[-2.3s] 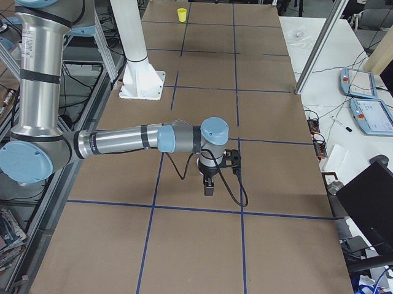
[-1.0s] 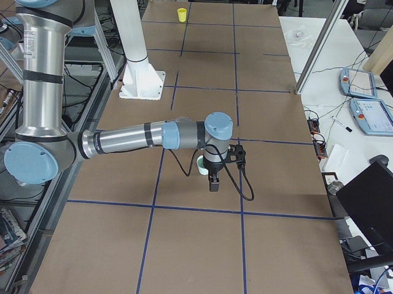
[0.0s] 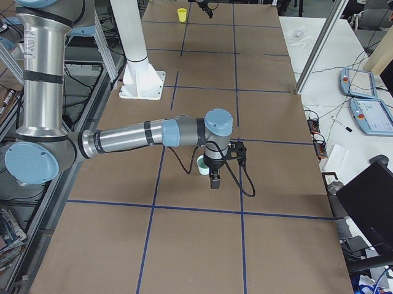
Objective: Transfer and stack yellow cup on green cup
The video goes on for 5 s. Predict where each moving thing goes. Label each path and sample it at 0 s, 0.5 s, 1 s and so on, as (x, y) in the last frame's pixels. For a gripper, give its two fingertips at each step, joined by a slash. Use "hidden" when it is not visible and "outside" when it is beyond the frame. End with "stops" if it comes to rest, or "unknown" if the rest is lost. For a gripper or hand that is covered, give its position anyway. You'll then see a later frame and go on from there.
robot's left gripper: (204, 11)/(210, 18) (190, 12)/(199, 16) (179, 12)/(189, 13) (175, 13)/(185, 13) (175, 15)/(185, 16) (175, 16)/(185, 16) (176, 15)/(185, 16) (177, 14)/(185, 15) (179, 9)/(185, 11) (186, 2)/(193, 4) outside

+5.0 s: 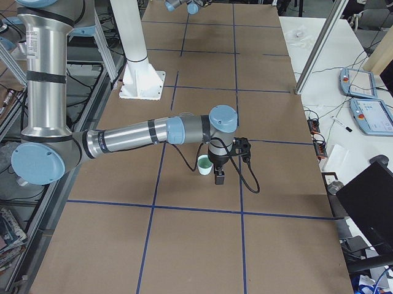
yellow cup: hidden (233, 7) (245, 9) (257, 15) (255, 28) (253, 41) (249, 50) (244, 55) stops
robot's left gripper: outside (222, 3)/(228, 6) (245, 12)/(248, 16) (262, 14)/(264, 19) (264, 29)/(264, 34) (260, 42)/(261, 48) (253, 50)/(254, 56) (249, 52)/(250, 59) stops
robot's right gripper: (216, 163)/(218, 182) (215, 164)/(217, 183) (215, 162)/(217, 182) (215, 162)/(217, 182) (219, 158)/(221, 177) (232, 135)/(235, 153) (243, 101)/(245, 117) (248, 70)/(249, 83) (252, 47)/(251, 58) (247, 46)/(247, 56) (245, 49)/(246, 58)

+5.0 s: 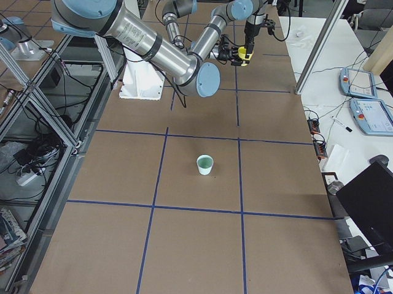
yellow cup: (244, 56) (244, 56) (244, 56) (244, 56) (244, 56) (247, 52) (251, 45) (255, 39) (254, 44) (251, 56) (248, 67)
robot's left gripper: (248, 55)/(249, 62) (248, 55)/(249, 62) (248, 55)/(249, 62) (248, 55)/(249, 62) (248, 55)/(249, 62) (248, 55)/(249, 62) (248, 54)/(248, 62) (246, 53)/(247, 63) (246, 52)/(246, 63) (254, 44)/(253, 55) (262, 40)/(260, 50)
robot's right gripper: (245, 49)/(246, 58) (246, 52)/(247, 59) (246, 54)/(246, 58) (246, 55)/(246, 59) (245, 56)/(246, 59) (245, 57)/(246, 58) (245, 57)/(246, 57) (252, 45)/(252, 45) (265, 30)/(265, 31) (267, 39)/(267, 39) (254, 64)/(254, 65)

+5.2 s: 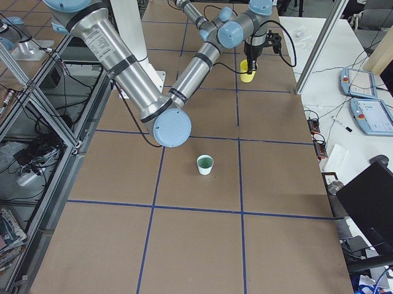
yellow cup: (247, 71) (229, 104) (216, 128) (206, 148) (205, 152) (204, 155) (205, 161) hidden hidden hidden hidden
robot's left gripper: (261, 39)/(259, 49) (248, 31)/(246, 40) (236, 25)/(235, 33) (234, 25)/(234, 33) (234, 25)/(233, 32) (234, 25)/(233, 32) (234, 25)/(233, 32) (231, 25)/(230, 33) (227, 18)/(223, 25) outside/(216, 5) outside
robot's right gripper: (249, 74)/(249, 74) (231, 106)/(231, 106) (219, 137)/(219, 137) (210, 151)/(211, 151) (208, 155)/(208, 156) (207, 158)/(207, 159) (207, 160)/(207, 161) (209, 152)/(212, 164) (208, 155)/(213, 173) (197, 172)/(199, 192) (193, 177)/(195, 197)

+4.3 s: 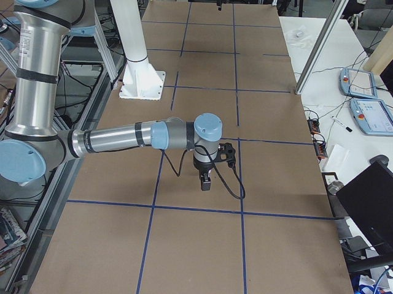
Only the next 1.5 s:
robot's left gripper: (224, 5)/(219, 11) outside outside outside
robot's right gripper: (201, 167)/(204, 187) (193, 176)/(195, 196) stops

